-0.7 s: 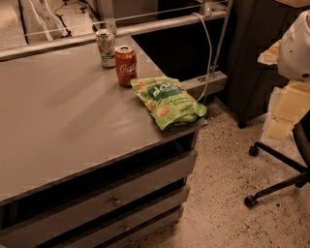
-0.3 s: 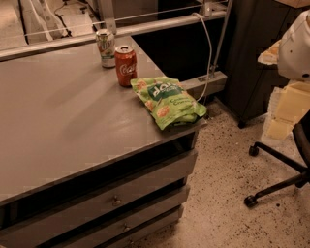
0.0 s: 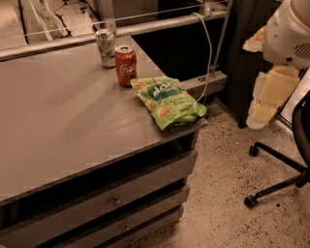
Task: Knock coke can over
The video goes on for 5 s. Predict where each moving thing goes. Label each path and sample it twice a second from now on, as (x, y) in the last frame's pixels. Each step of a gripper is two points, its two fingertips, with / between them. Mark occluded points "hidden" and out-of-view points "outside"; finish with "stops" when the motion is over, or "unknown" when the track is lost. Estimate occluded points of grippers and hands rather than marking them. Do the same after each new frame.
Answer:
robot gripper with yellow fingers: (254, 125)/(245, 47) (204, 83)/(210, 12) (186, 67)/(199, 0) (183, 59)/(199, 0) (163, 50)/(182, 0) (147, 46)/(164, 1) (139, 52)/(159, 15) (130, 61)/(152, 32) (123, 68)/(143, 42) (115, 69)/(127, 50) (114, 64)/(121, 51)

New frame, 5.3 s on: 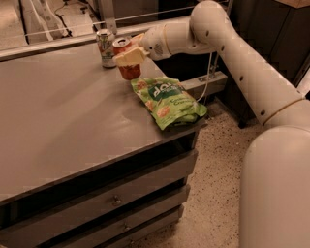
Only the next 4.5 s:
red coke can: (127, 59) (124, 53) (119, 60) (114, 68) (109, 77) (104, 83) (98, 82) (99, 82) stops
robot gripper with yellow fingers: (115, 60)/(121, 47) (114, 58)/(117, 46) (112, 68)/(111, 54) (110, 80)/(104, 64) (109, 91)/(97, 74) (109, 99)/(90, 76) (111, 100)/(81, 64) (124, 104)/(97, 63) (137, 108)/(113, 62) (145, 111)/(123, 63)

